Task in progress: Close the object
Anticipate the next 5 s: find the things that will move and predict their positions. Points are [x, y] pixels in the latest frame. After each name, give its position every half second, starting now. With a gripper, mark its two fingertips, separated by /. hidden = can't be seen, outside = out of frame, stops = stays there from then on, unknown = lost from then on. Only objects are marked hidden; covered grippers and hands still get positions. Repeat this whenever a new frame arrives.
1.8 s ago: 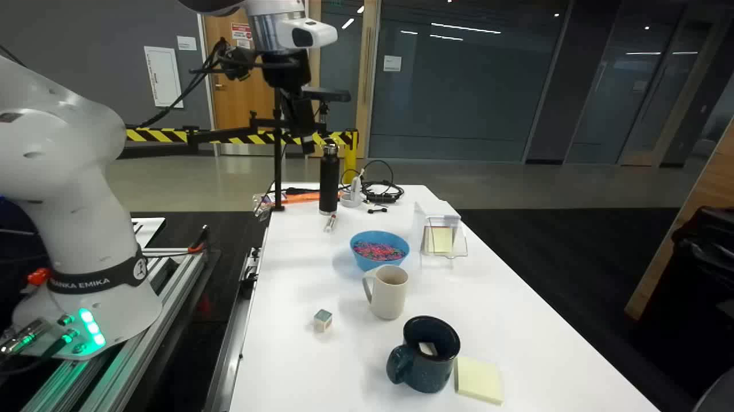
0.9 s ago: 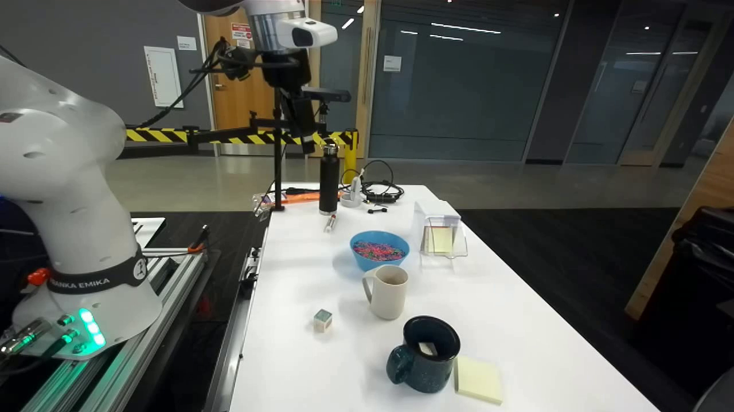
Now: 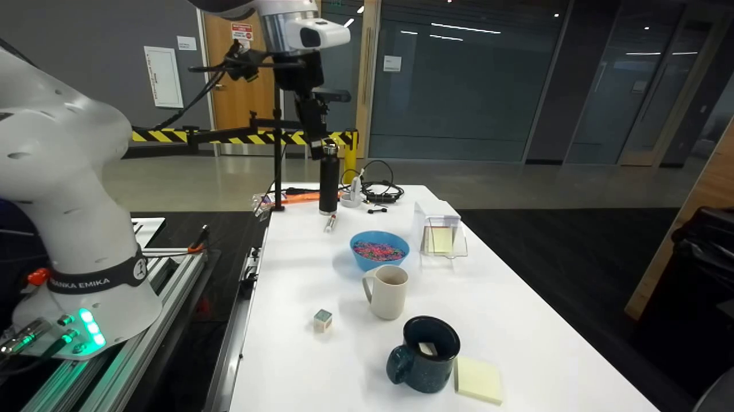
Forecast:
gripper: [318, 158]/[311, 143] [374, 144]/[364, 132] [435, 159]/[420, 145] [437, 171]/[422, 155] [463, 214]/[448, 194] [451, 227]/[441, 201] [466, 230]/[454, 204] [463, 238]/[451, 211] [466, 276]/[453, 245] [468, 265]/[454, 235] [471, 271]/[457, 241]

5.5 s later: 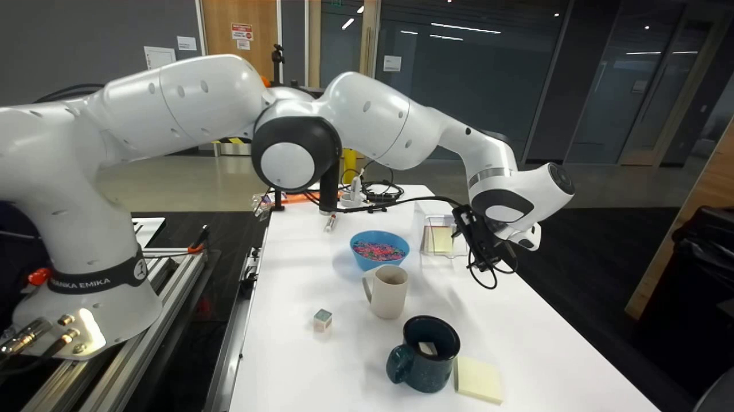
gripper: [467, 265]/[453, 237] [464, 265]/[453, 237] [456, 263]/[449, 236] [455, 264]/[449, 237] [454, 264]/[447, 237] [448, 263]/[442, 239] [448, 261]/[443, 238] [448, 257]/[444, 240] [447, 256]/[442, 238] [447, 251]/[442, 234] [448, 247]/[443, 230]

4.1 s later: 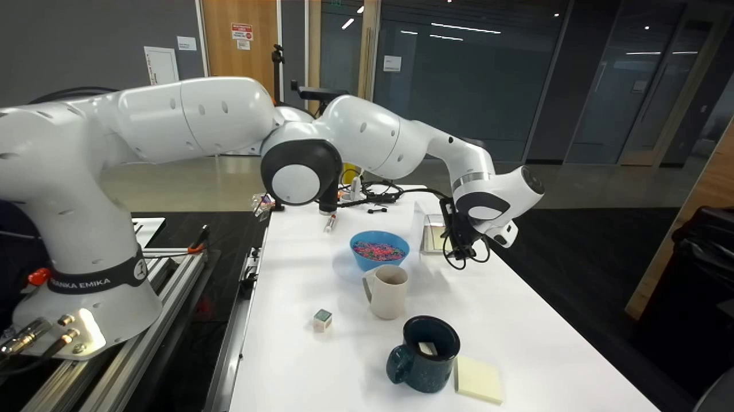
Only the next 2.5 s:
gripper: [447, 255]/[442, 237] [447, 250]/[442, 234] [448, 246]/[443, 230] [455, 239]/[445, 214] [466, 219]/[452, 194] [484, 234]/[464, 210]

